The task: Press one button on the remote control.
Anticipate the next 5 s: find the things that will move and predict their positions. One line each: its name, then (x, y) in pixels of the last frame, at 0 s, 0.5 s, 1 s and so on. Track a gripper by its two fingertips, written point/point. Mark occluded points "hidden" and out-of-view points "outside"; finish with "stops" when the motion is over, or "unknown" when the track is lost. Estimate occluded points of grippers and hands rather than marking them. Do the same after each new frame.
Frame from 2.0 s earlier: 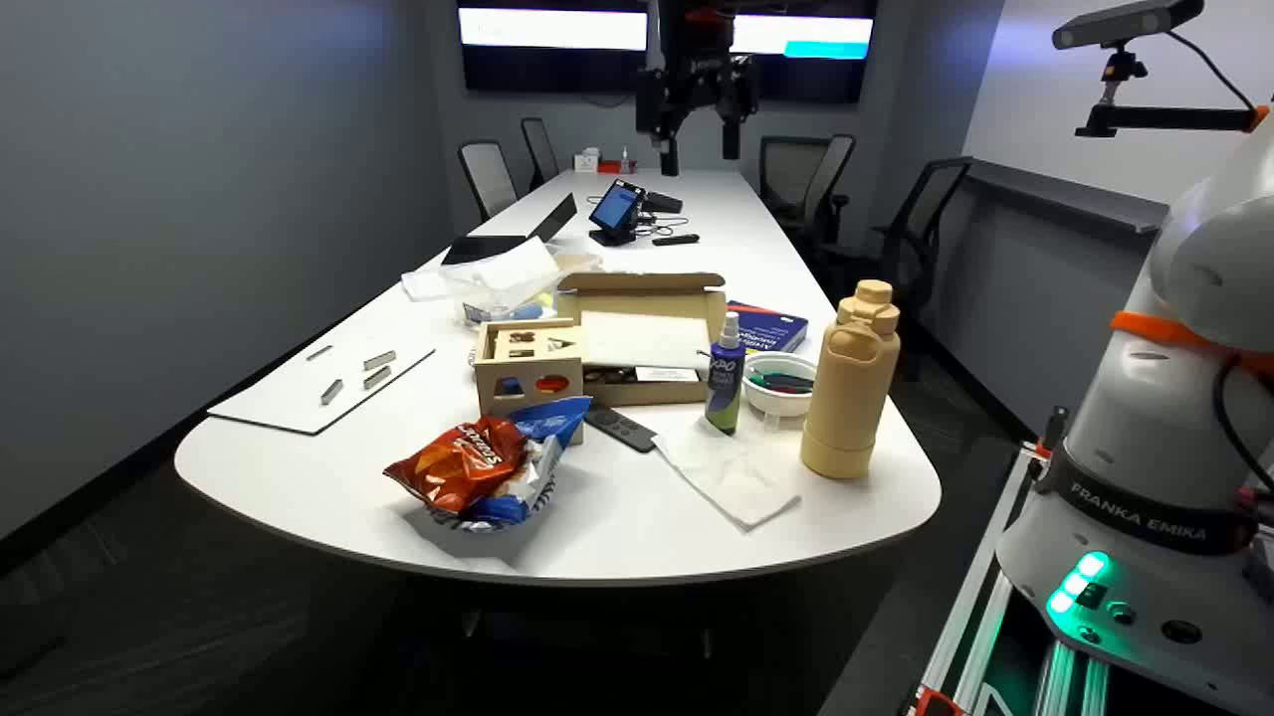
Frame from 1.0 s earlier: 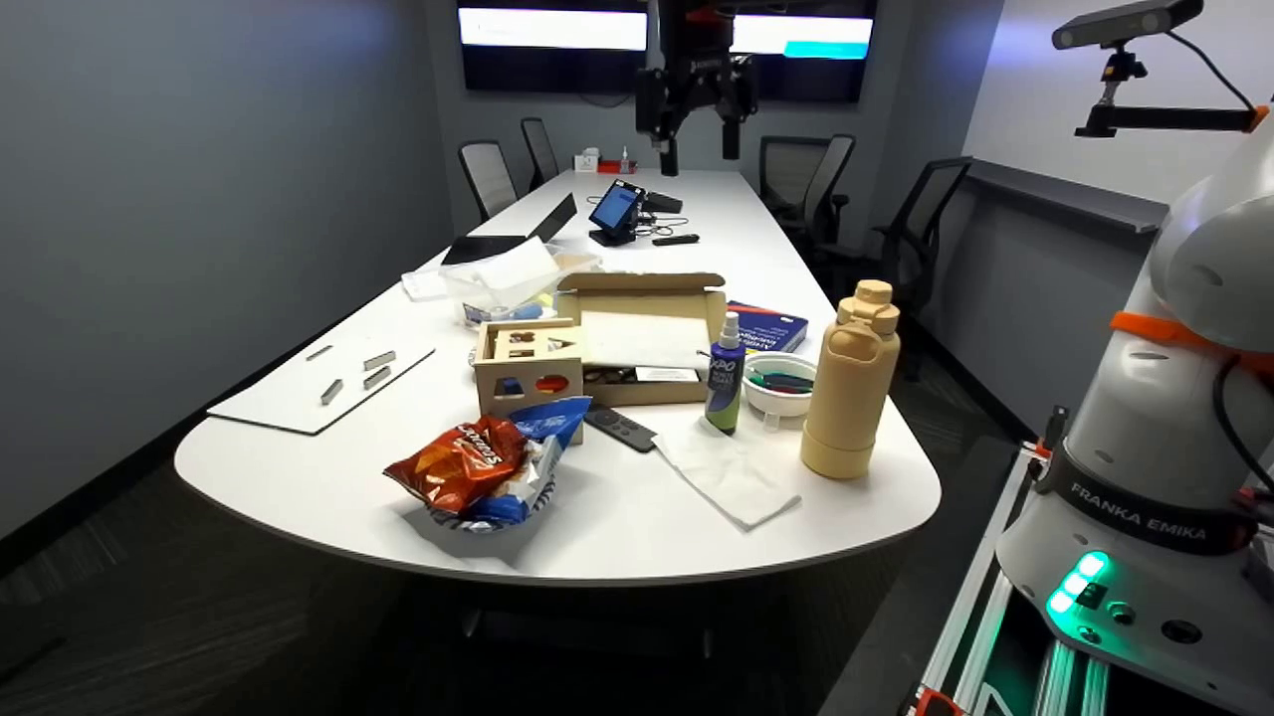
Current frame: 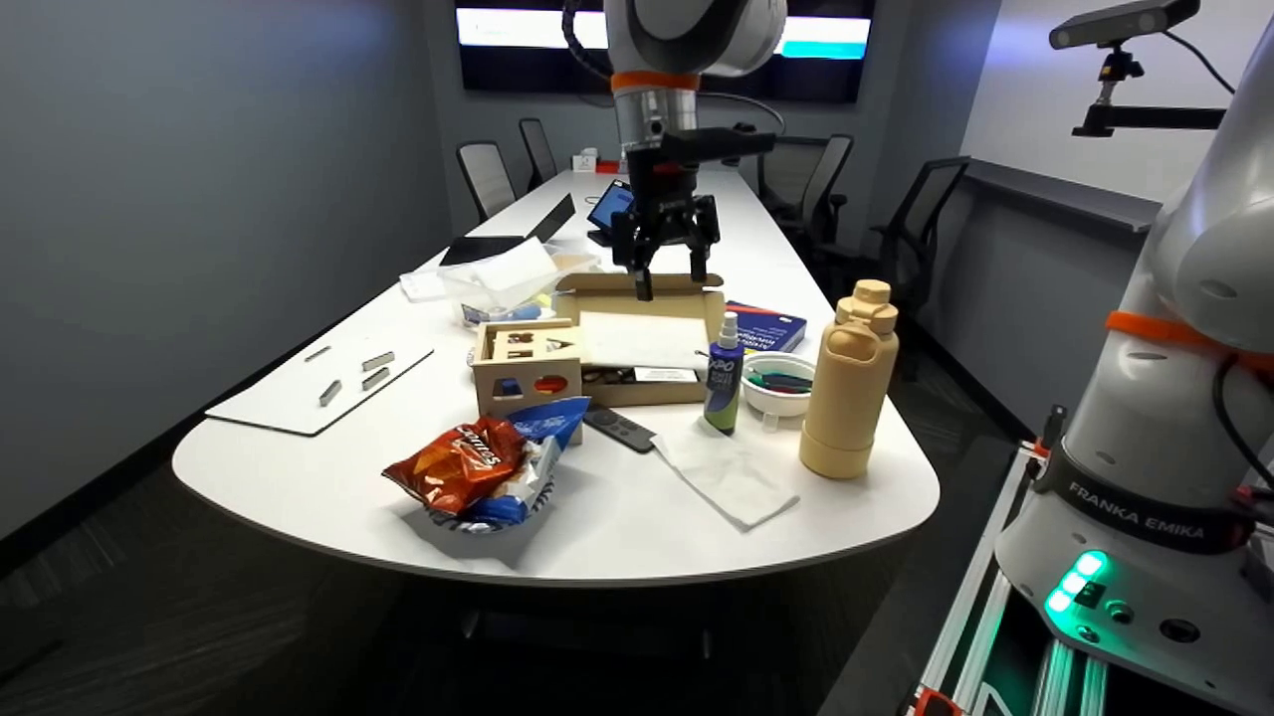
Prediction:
gripper: (699, 283)/(650, 301) (684, 325)/(641, 339) (662, 353)/(621, 367) (644, 370)/(612, 383) (635, 393)/(626, 397) (630, 414)/(630, 414) (616, 414)/(616, 414) (606, 413)/(606, 413) stops

